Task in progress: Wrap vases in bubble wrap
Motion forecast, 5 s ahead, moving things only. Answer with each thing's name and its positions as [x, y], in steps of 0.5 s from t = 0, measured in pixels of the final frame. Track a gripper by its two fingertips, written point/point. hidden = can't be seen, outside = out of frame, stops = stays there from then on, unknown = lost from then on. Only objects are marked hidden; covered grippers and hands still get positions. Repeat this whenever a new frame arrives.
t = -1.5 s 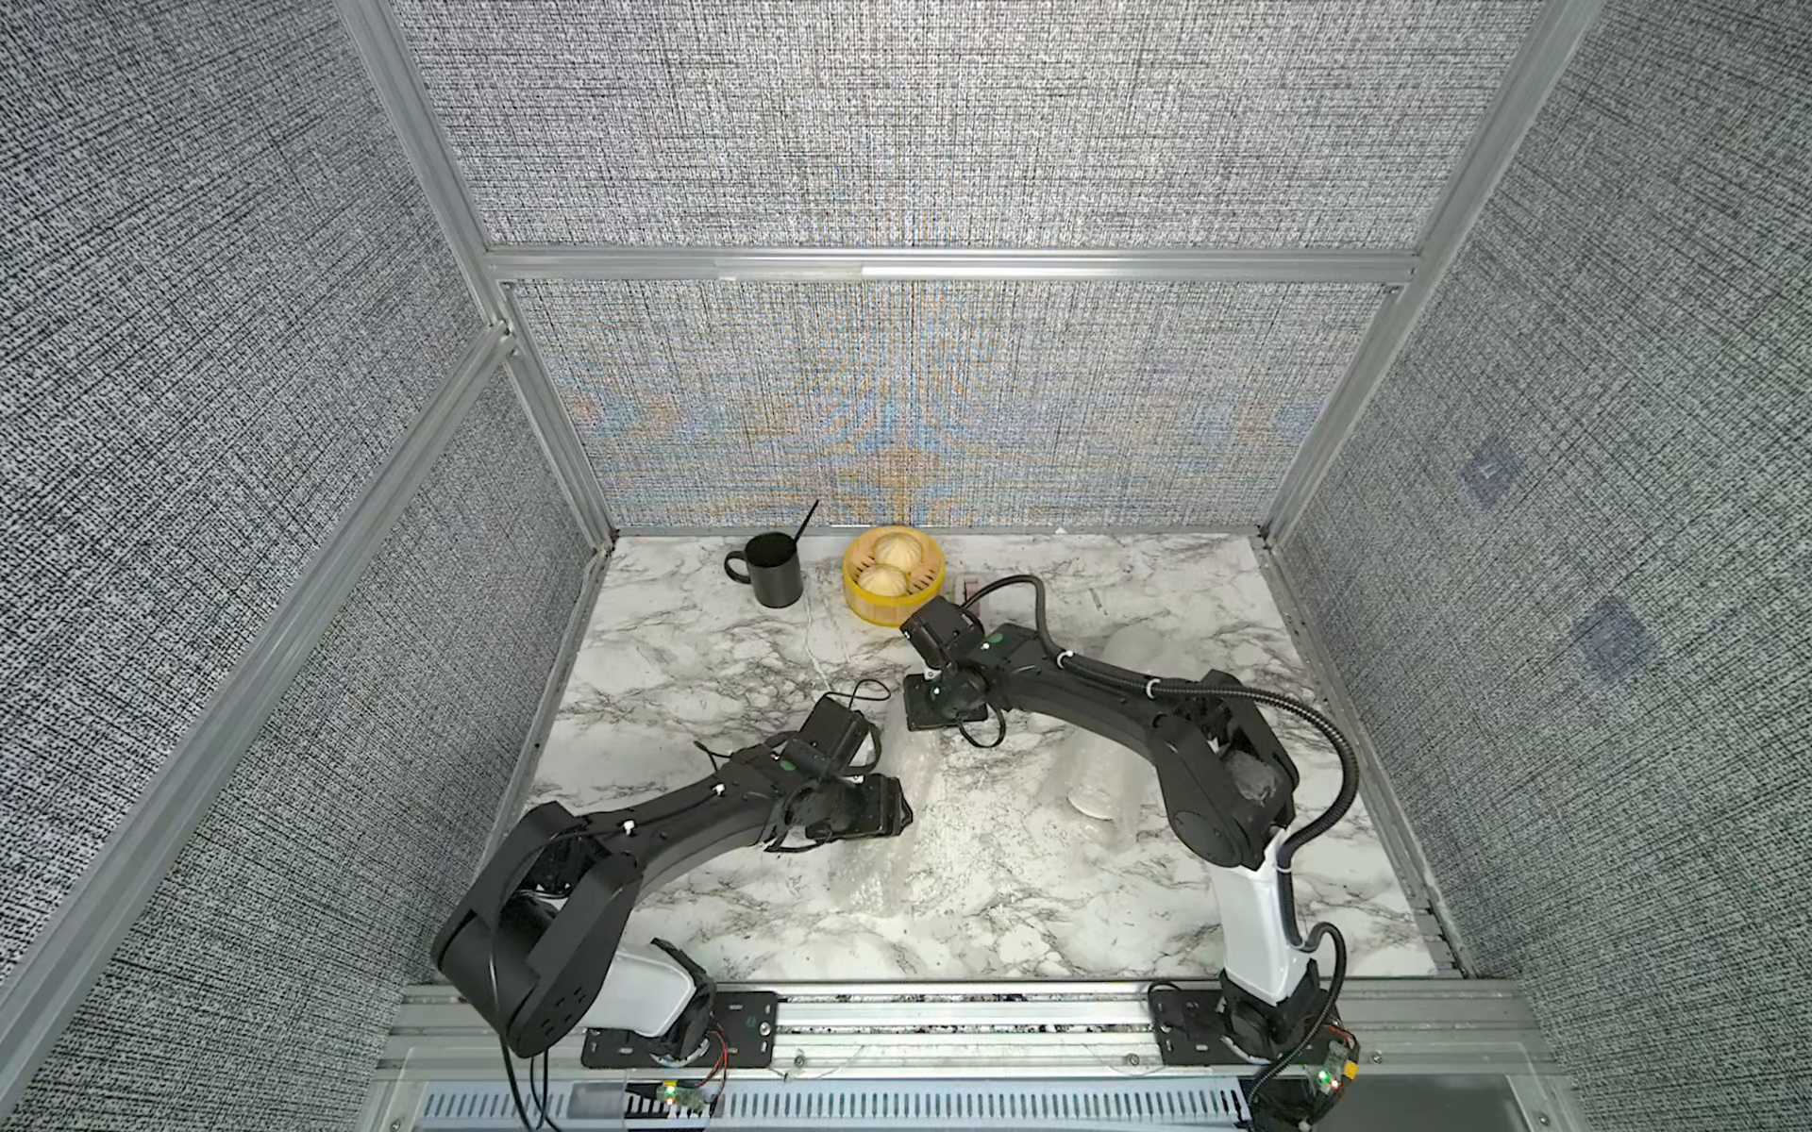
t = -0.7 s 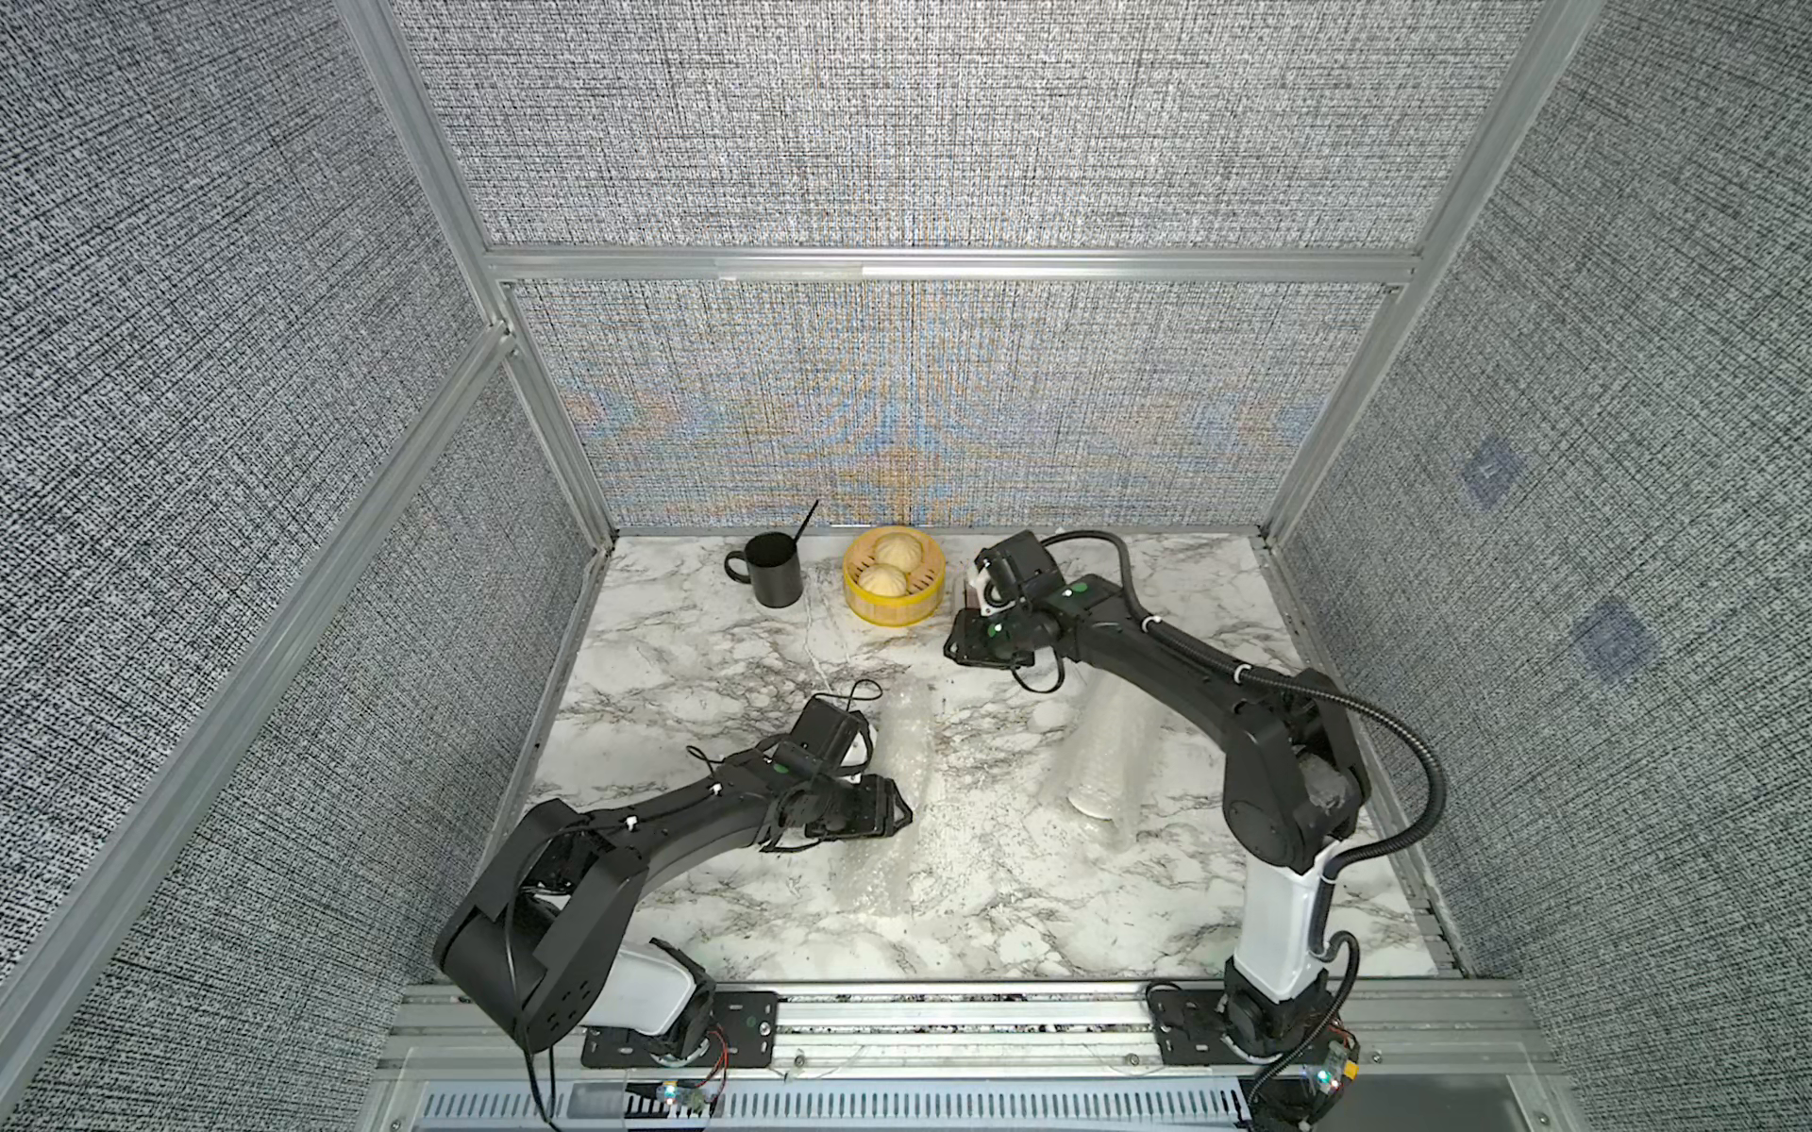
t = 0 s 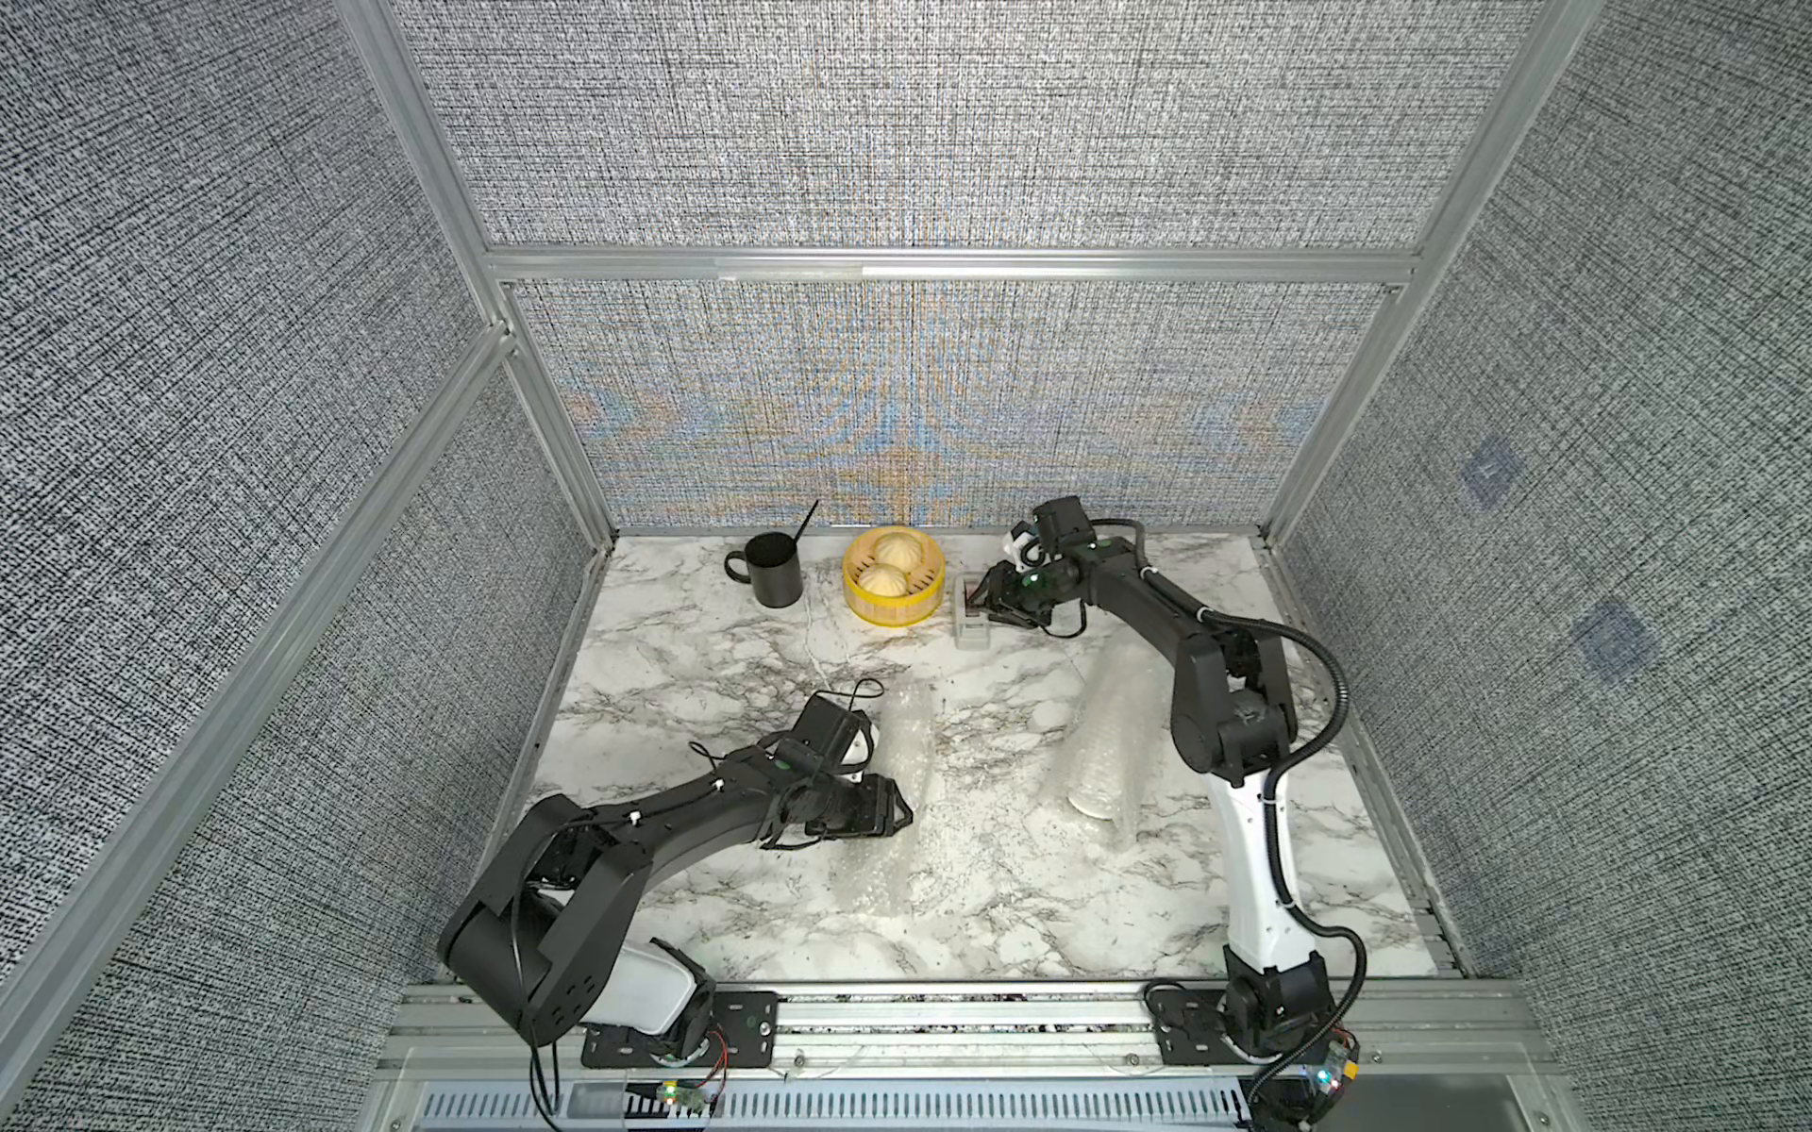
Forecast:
robot's right gripper: [969, 604]/[989, 614] [964, 613]/[978, 621] [967, 614]/[976, 621] [967, 615]/[970, 618] [968, 608]/[969, 609] [969, 648]/[970, 649] [978, 658]/[978, 659] [966, 636]/[967, 637] [938, 742]/[938, 742] [911, 752]/[911, 752] [912, 772]/[912, 772]

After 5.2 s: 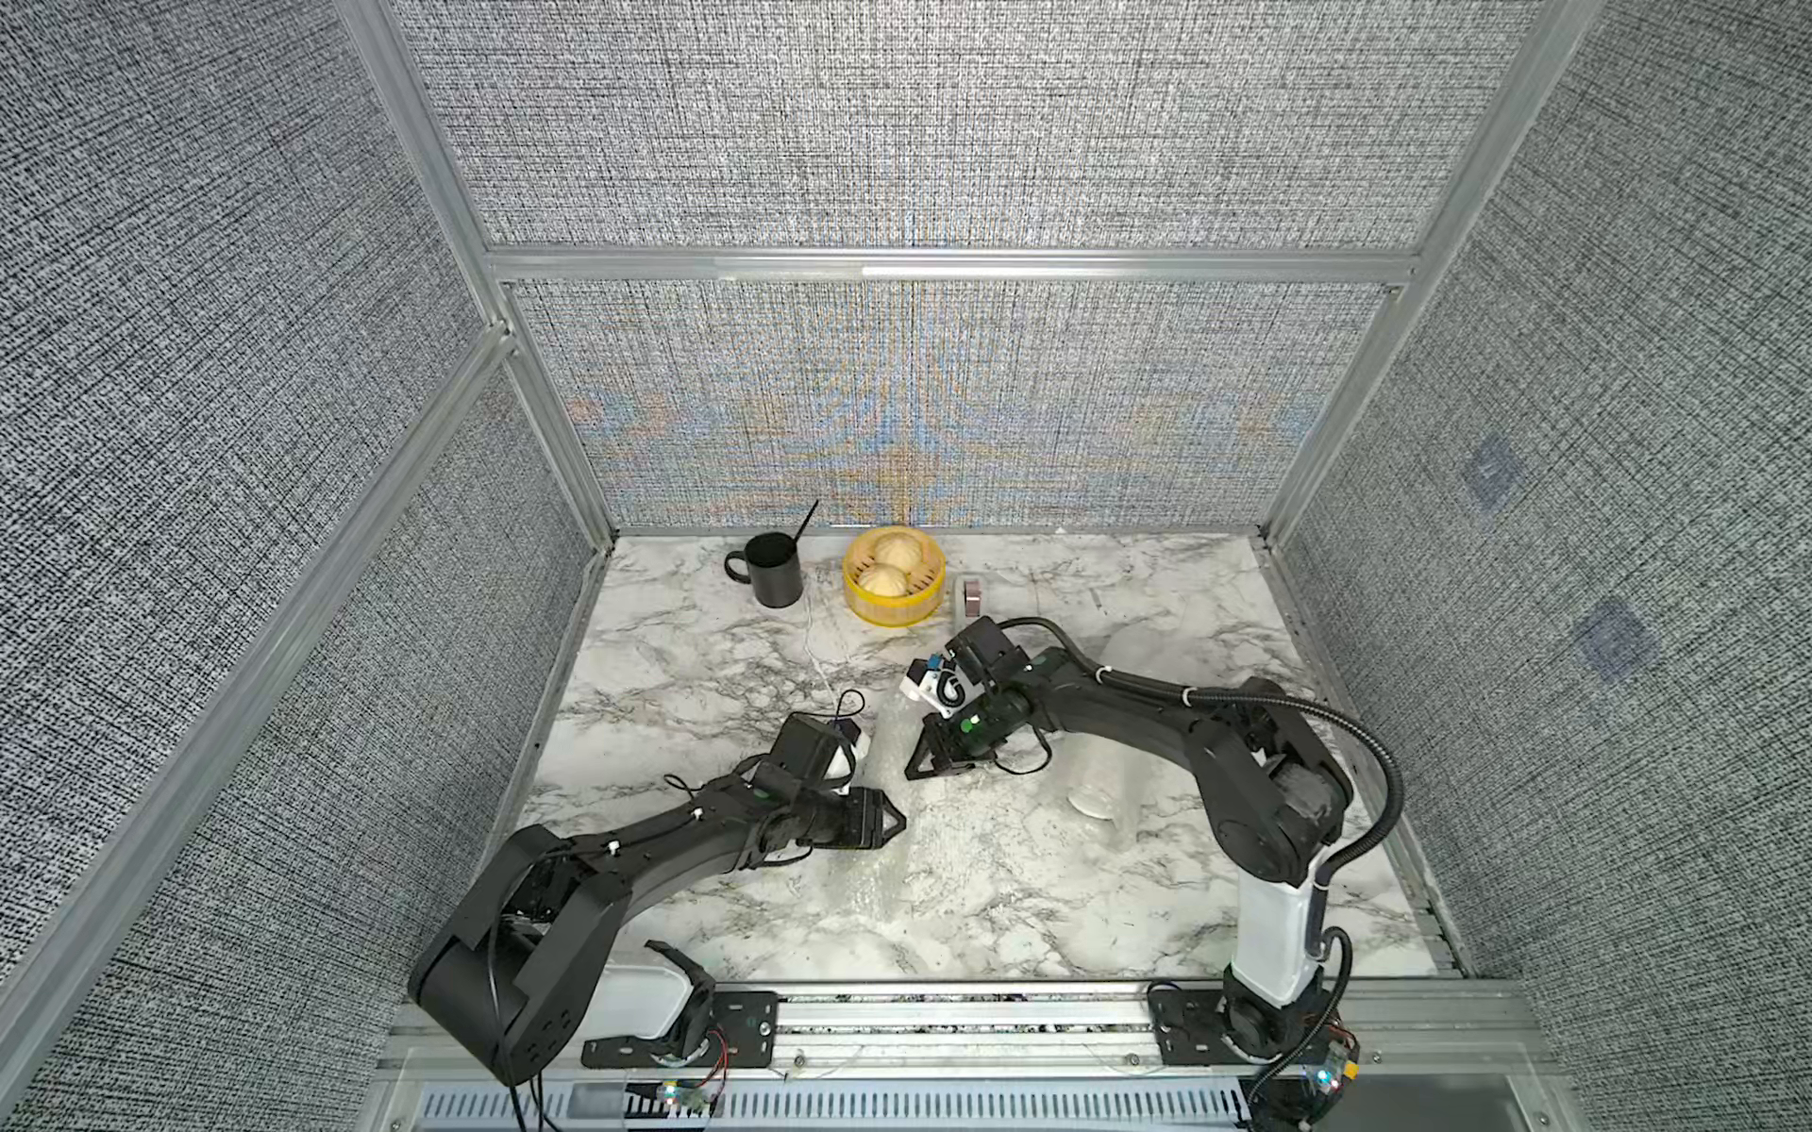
robot's left gripper: [863, 829]/[899, 828] [853, 829]/[898, 827] [845, 799]/[903, 796] [852, 763]/[899, 755] stops

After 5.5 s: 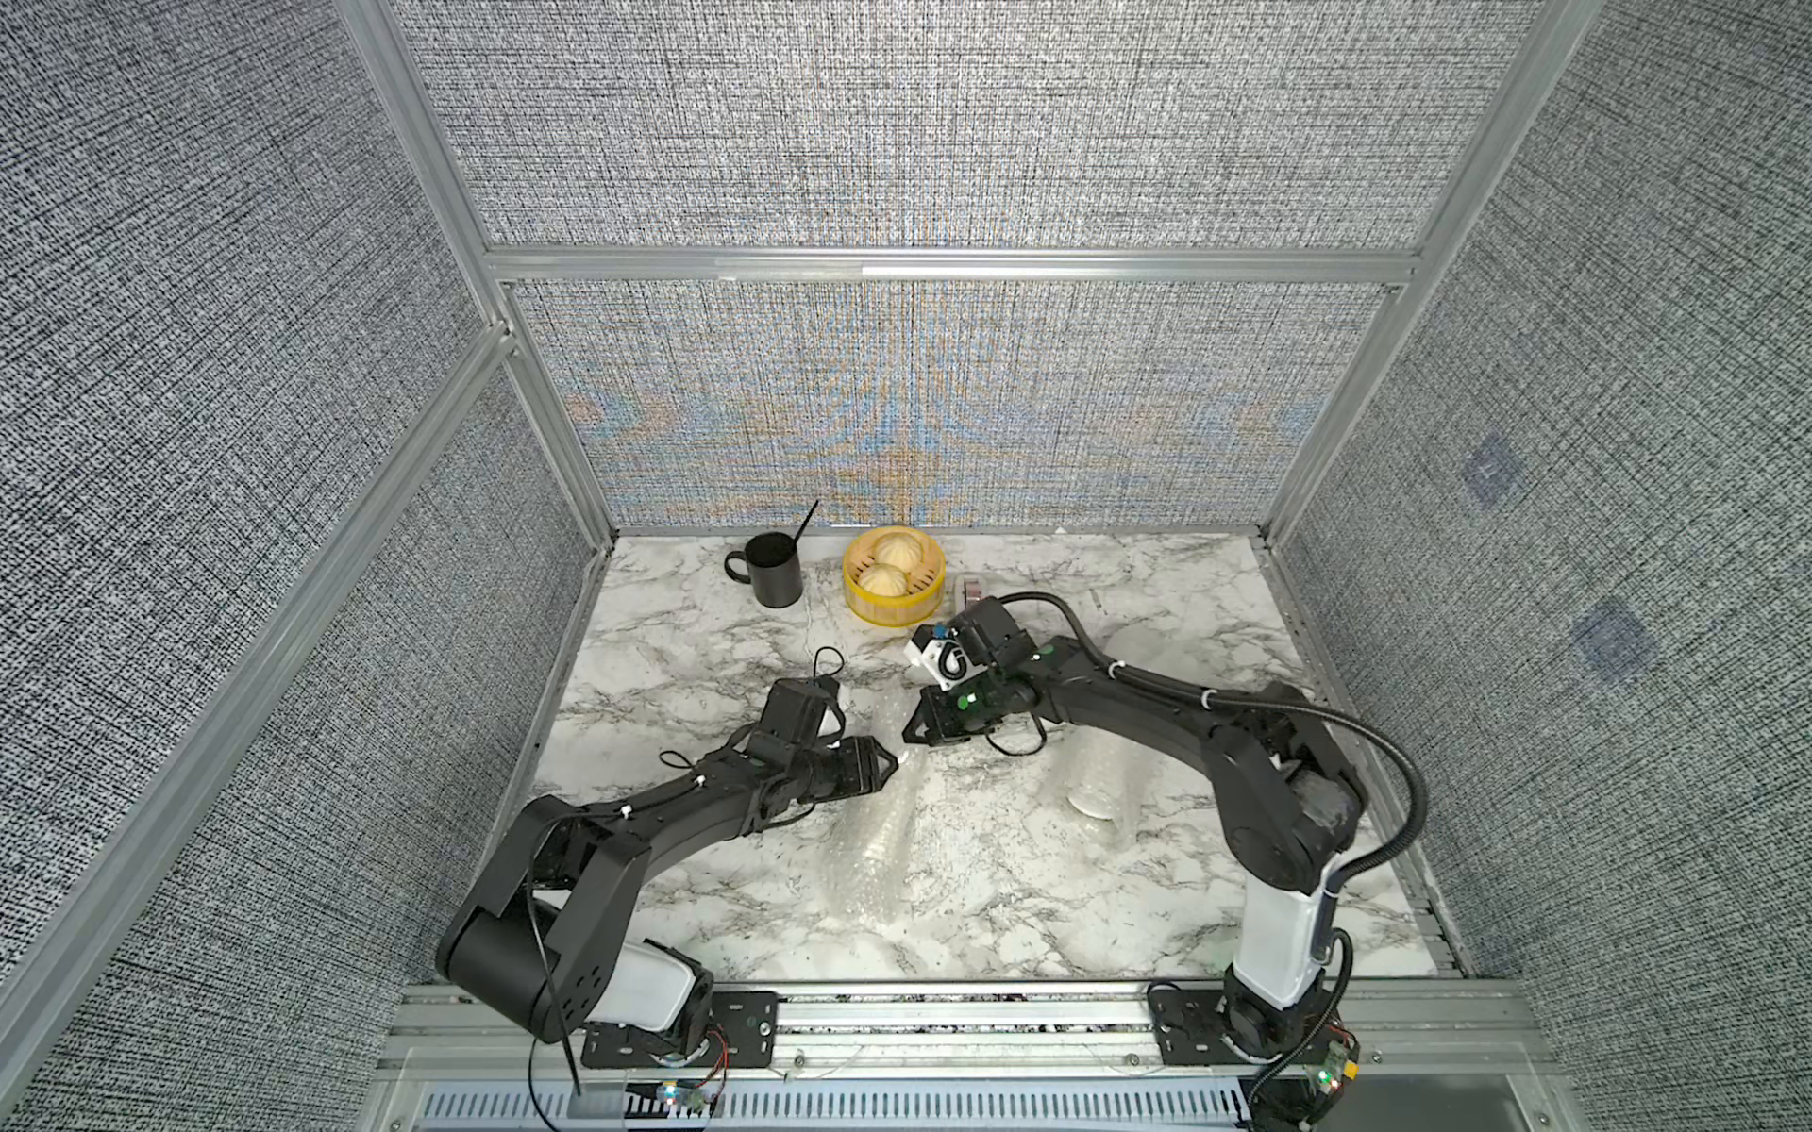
robot's right gripper: [905, 737]/[906, 737] [904, 775]/[905, 775] [911, 794]/[911, 794] [890, 809]/[891, 809] [850, 843]/[860, 826] [824, 874]/[831, 835] [817, 878]/[821, 837] [845, 877]/[845, 875] [860, 885]/[863, 867] [894, 767]/[897, 765] [894, 776]/[894, 775]

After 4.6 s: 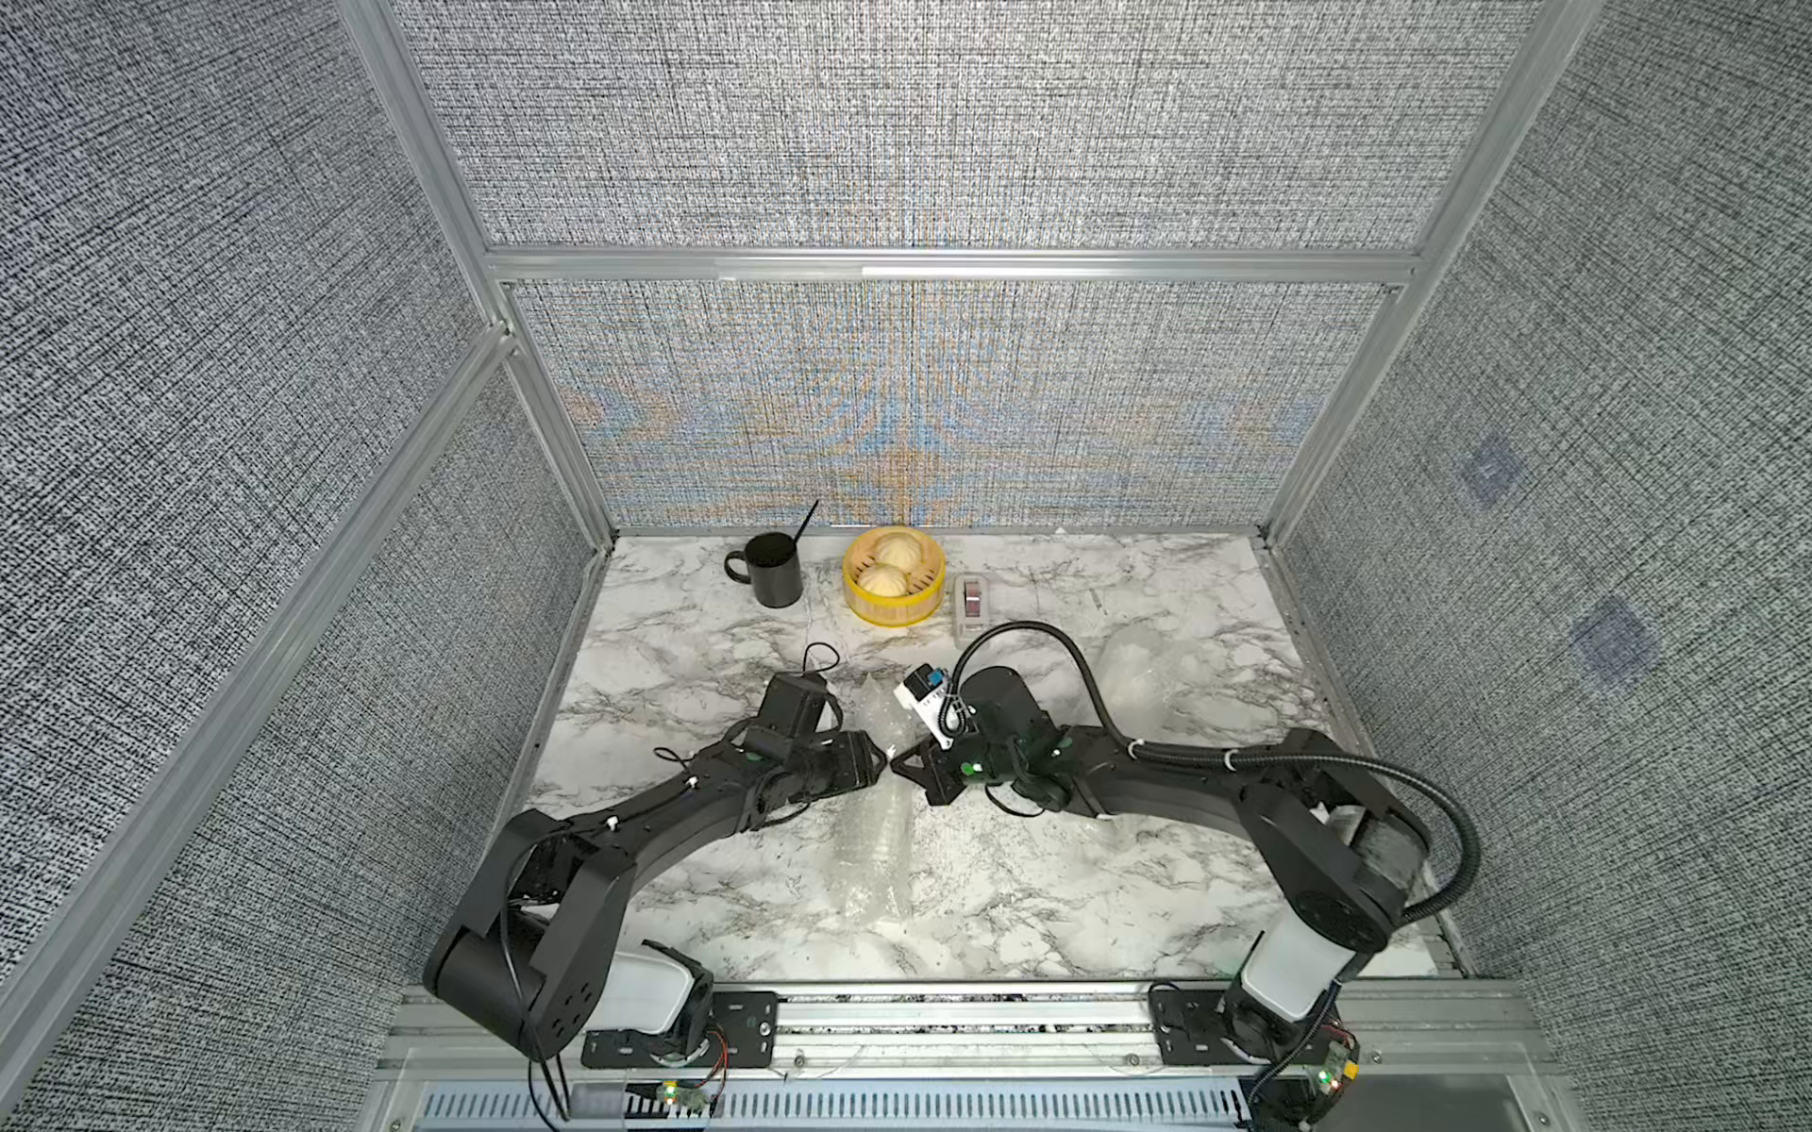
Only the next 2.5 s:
robot's left gripper: [846, 771]/[884, 760] [843, 762]/[882, 751] [745, 692]/[814, 667] [603, 726]/[675, 697] [649, 716]/[720, 704] [650, 689]/[721, 678]
robot's right gripper: [891, 767]/[892, 766] [894, 772]/[895, 771] [963, 659]/[997, 643] [1210, 716]/[1286, 735] [1154, 687]/[1223, 688] [1131, 688]/[1196, 683]

